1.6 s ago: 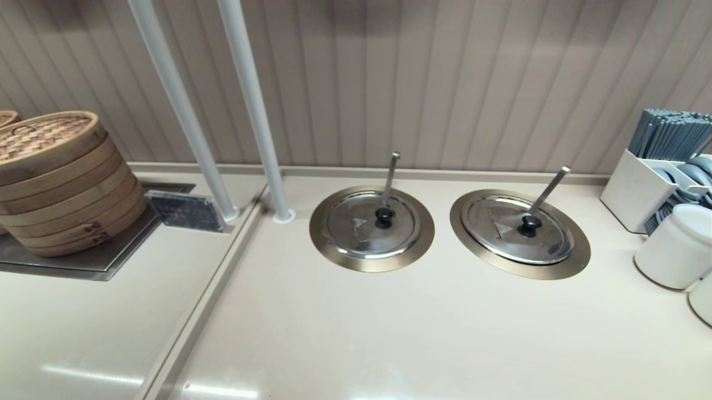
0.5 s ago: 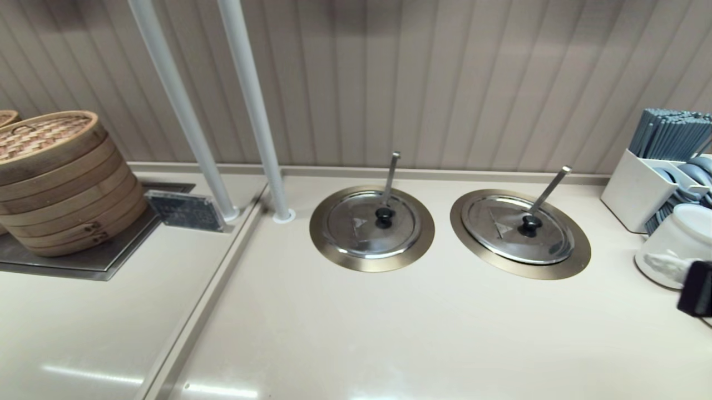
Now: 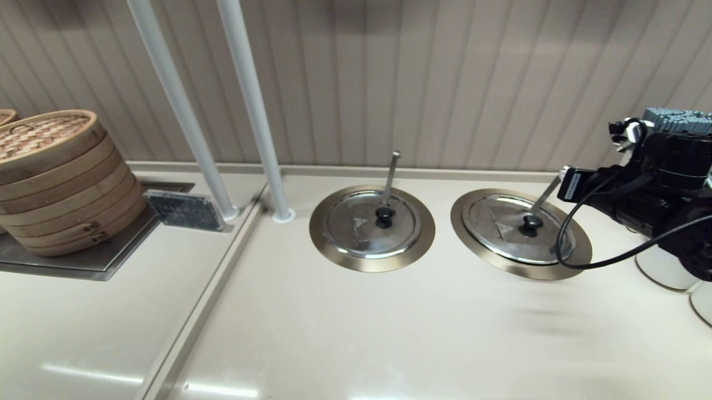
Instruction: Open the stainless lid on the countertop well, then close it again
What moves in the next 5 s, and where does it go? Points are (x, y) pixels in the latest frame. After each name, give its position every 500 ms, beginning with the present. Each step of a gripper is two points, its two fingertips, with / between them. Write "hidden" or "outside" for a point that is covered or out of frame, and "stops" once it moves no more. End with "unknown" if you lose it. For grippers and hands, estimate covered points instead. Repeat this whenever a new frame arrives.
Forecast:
robot's right gripper: (565, 176)/(566, 177) (541, 180)/(542, 180) (548, 185)/(549, 185) (542, 193)/(543, 193) (540, 195)/(541, 195) (540, 197)/(540, 197) (537, 195)/(543, 195) (525, 194)/(554, 196) (515, 202)/(548, 204) (513, 208)/(545, 210) (516, 212)/(548, 214)

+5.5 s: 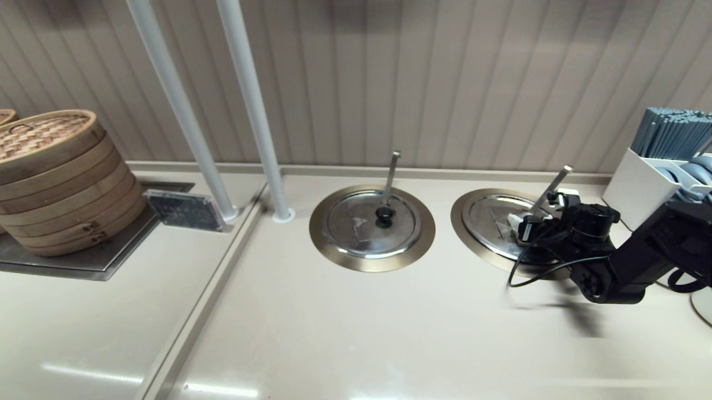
hinged stainless lid with black knob: (527, 228) (527, 228) (527, 228) (527, 227) (526, 225) (525, 223) (523, 221) (520, 218) (517, 216) (513, 214) (505, 212)
robot's right gripper: (510, 218)/(541, 220) (506, 219)/(537, 221) (506, 219)/(537, 220) (505, 215)/(536, 217) (504, 213)/(535, 215) (500, 207)/(532, 209) (496, 204)/(528, 206) (490, 203)/(522, 205) (486, 202)/(519, 203) (477, 205)/(510, 205) (469, 209)/(502, 208)

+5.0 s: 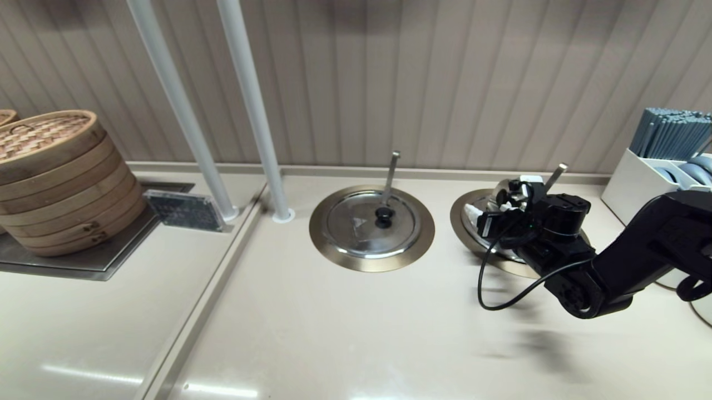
hinged stainless lid with black knob: (505, 212) (499, 211) (502, 211) (503, 211) (487, 213) (478, 216) stops
robot's right gripper: (469, 209)/(502, 208) (458, 209)/(492, 208) (497, 171)/(536, 170) (546, 159)/(587, 160) (514, 192)/(549, 194) (529, 183)/(565, 186) (523, 177)/(557, 181) (513, 177)/(544, 183) (515, 182)/(544, 190) (505, 179)/(535, 188) (528, 173)/(562, 184)

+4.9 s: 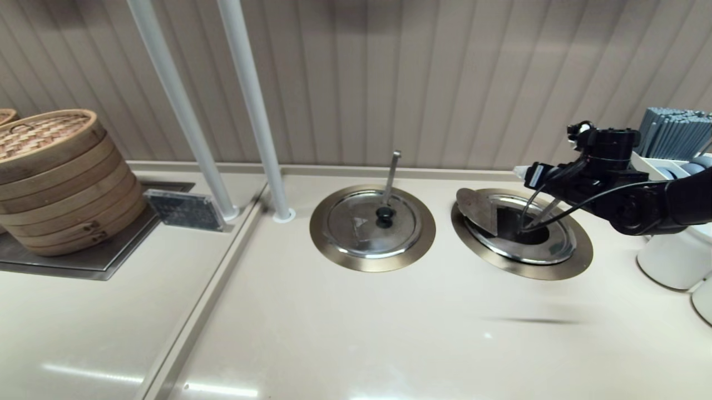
long-handled steel ladle: (551, 206) (551, 206) (551, 206) (550, 205) (548, 205) (539, 201) (535, 198) (536, 191) (540, 181) (553, 176) (557, 182)
robot's right gripper: (521, 171)/(554, 181) (571, 195)/(608, 208) (555, 201)/(589, 213) (539, 191)/(569, 201) (524, 181)/(553, 189) (511, 182)/(537, 188) (525, 183)/(526, 183) (527, 185)/(528, 185) (536, 163)/(538, 163) (542, 159)/(543, 159) (552, 167)/(553, 167)

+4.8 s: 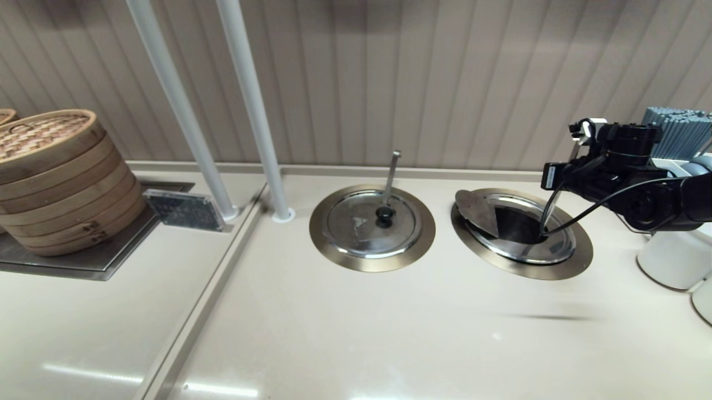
long-handled steel ladle: (560, 184) (554, 177) (552, 178) (550, 180) (547, 182) (552, 184) (557, 186) (553, 190) (547, 194) (543, 197) (543, 200)
robot's right gripper: (547, 169)/(549, 169) (551, 154)/(553, 154) (543, 160)/(544, 160) (552, 164)/(553, 164) (544, 161)/(546, 162) (540, 169)/(541, 169) (551, 175)/(553, 175) (546, 174)/(547, 174) (545, 180)/(546, 180) (540, 180)/(542, 180) (527, 177)/(551, 181)

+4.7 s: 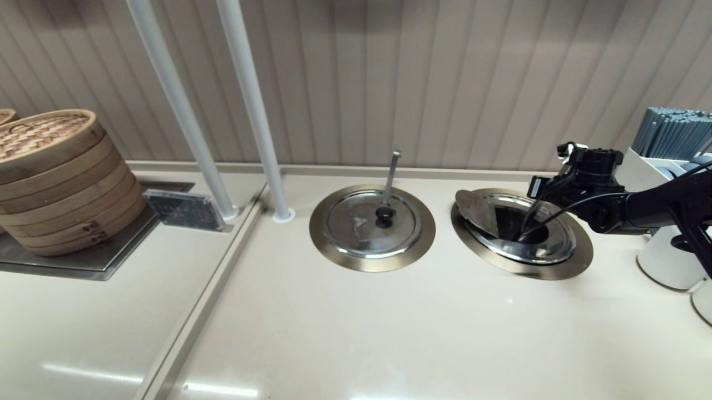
robot's right gripper: (533, 183)/(543, 185) (524, 178)/(552, 183) (513, 196)/(552, 197) (510, 192)/(553, 192) (477, 204)/(524, 193) (461, 219)/(508, 199) (451, 236)/(495, 215) (451, 235)/(495, 215) (458, 229)/(502, 210) (462, 227)/(506, 209) (464, 223)/(508, 205)

